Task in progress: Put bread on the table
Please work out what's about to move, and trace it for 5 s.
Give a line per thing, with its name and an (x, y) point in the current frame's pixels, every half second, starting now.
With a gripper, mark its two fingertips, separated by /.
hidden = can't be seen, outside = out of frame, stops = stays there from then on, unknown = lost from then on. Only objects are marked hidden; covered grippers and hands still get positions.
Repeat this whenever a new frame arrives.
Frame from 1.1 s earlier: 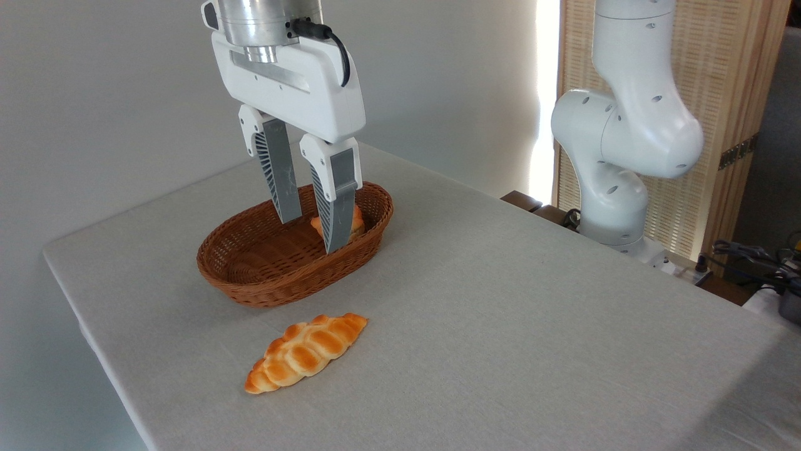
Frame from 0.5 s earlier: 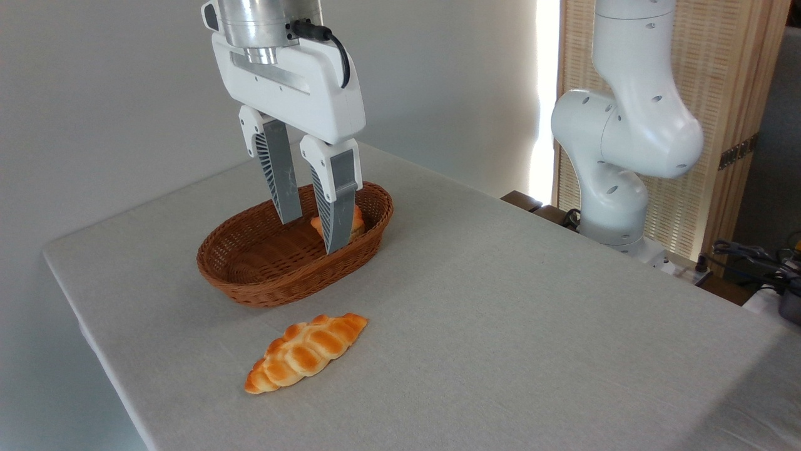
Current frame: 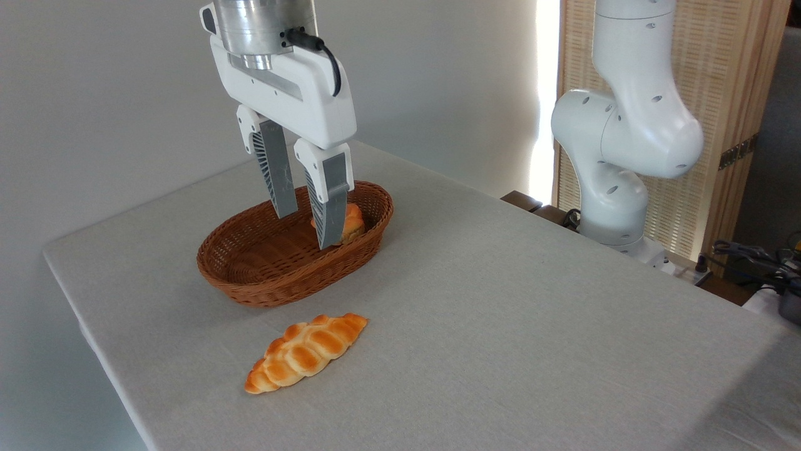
round bread roll: (338, 224) (338, 224) (338, 224) (339, 224) (334, 223) (321, 220) (312, 234) (382, 319) (391, 330) (400, 341) (403, 346)
robot gripper: (288, 215)/(329, 247) (306, 214)/(333, 241) (323, 213)/(337, 234) (336, 220)/(344, 237) (333, 221)/(342, 236) (318, 215)/(328, 229) (308, 228)/(322, 244) (376, 306)/(394, 326) (368, 289)/(391, 317) (360, 272)/(389, 307) (332, 243)/(367, 279)

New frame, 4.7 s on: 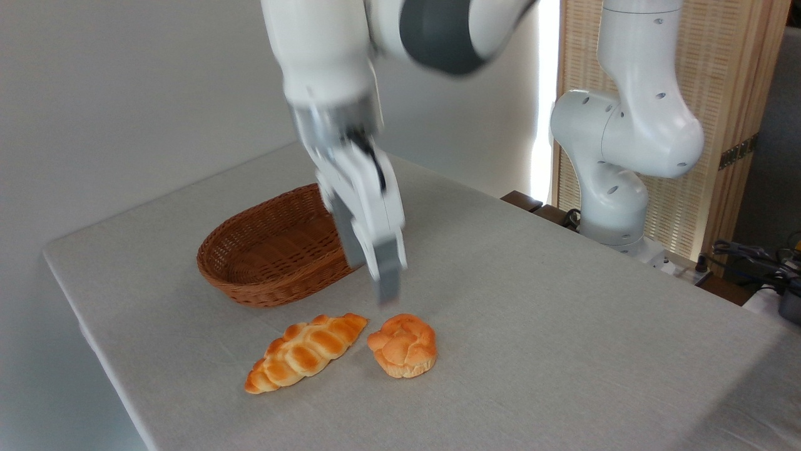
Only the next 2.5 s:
robot gripper: (357, 266)/(388, 303) (316, 229)/(353, 262) (285, 200)/(327, 231) (298, 205)/(340, 237) (303, 208)/(345, 239) (307, 210)/(349, 241)

